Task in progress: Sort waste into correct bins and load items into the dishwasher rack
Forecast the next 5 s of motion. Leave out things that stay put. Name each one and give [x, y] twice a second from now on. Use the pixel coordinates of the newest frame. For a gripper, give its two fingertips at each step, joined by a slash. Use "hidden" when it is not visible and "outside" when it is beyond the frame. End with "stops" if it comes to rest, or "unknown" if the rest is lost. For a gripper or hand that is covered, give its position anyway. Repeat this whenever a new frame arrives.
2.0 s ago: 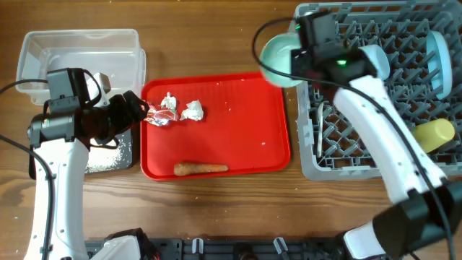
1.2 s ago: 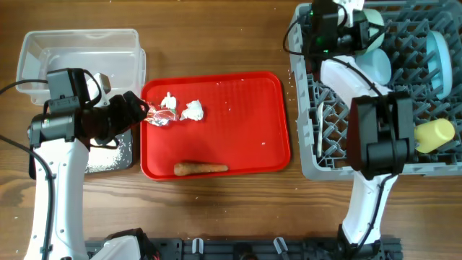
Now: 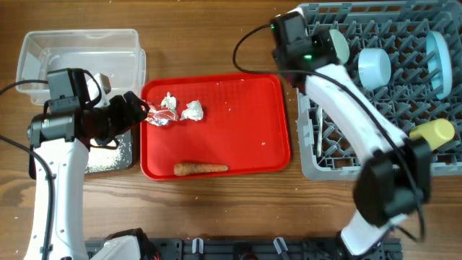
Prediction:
red foil wrapper: [160, 116] [160, 116] [161, 116] [162, 117] hidden hidden [92, 80] stops
robot's left gripper: [123, 124]/[148, 107] [121, 122]/[145, 107] [161, 120]/[185, 108] [169, 118]/[174, 115] [155, 83]/[155, 83] [101, 62]/[114, 54] [157, 95]/[170, 90] [163, 106]/[163, 106] [154, 99]/[163, 96] [167, 112]/[167, 111] [147, 73]/[147, 73]
robot's right gripper: [290, 54]/[323, 41] [227, 103]/[255, 95] [239, 119]/[271, 113] [239, 119]/[271, 113] [241, 119]/[273, 113] stops

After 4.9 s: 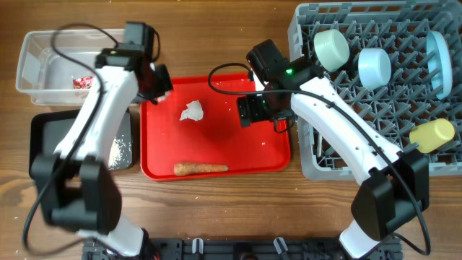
crumpled white tissue: [162, 93] [109, 75] hidden [105, 76] hidden [105, 76] hidden hidden [105, 76] stops
crumpled white tissue: [192, 111] [192, 111] [192, 111] [191, 112] [174, 95] hidden hidden hidden [126, 79] stops
carrot: [200, 169] [200, 169] [200, 169] [200, 169] [200, 169] [200, 169] [200, 169] [200, 169] [199, 169] [200, 159] [194, 158]
robot's left gripper: [160, 90]/[160, 90] [93, 61]/[107, 53] [153, 81]/[170, 74] [182, 116]/[195, 113] [187, 118]/[187, 118] [97, 59]/[109, 52] [101, 75]/[120, 64] [174, 140]/[204, 120] [191, 176]/[214, 151] [189, 161]/[201, 148] [187, 153]/[190, 150]
robot's right gripper: [243, 119]/[275, 114] [243, 119]/[275, 114] [249, 118]/[282, 114] [271, 108]/[305, 109] [271, 108]/[305, 109] [271, 108]/[305, 109] [271, 108]/[305, 109] [272, 110]/[306, 112] [281, 109]/[315, 112] stops

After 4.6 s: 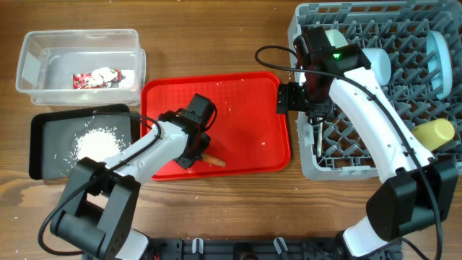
carrot: [200, 157] [192, 158] [100, 138] [85, 151] [88, 155] hidden [84, 154] stops
robot's left gripper: [189, 158]/[197, 149] [183, 153]/[187, 149] [85, 140]/[88, 131] [77, 160]/[79, 147] [91, 125]/[101, 106] [130, 150]/[165, 139] [111, 156]/[150, 149] stops
robot's right gripper: [281, 110]/[315, 113] [281, 111]/[315, 114] [281, 111]/[315, 114] [281, 111]/[315, 114] [266, 91]/[300, 90] [266, 99]/[301, 95] [295, 132]/[333, 124] [299, 130]/[337, 124] [332, 125]/[373, 120] [323, 136]/[362, 131] [323, 136]/[362, 131]

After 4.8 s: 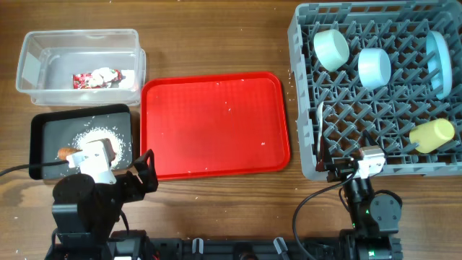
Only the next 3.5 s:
robot's left gripper: [112, 158]/[151, 151] [110, 162]/[150, 155] [116, 141]/[153, 137] stops

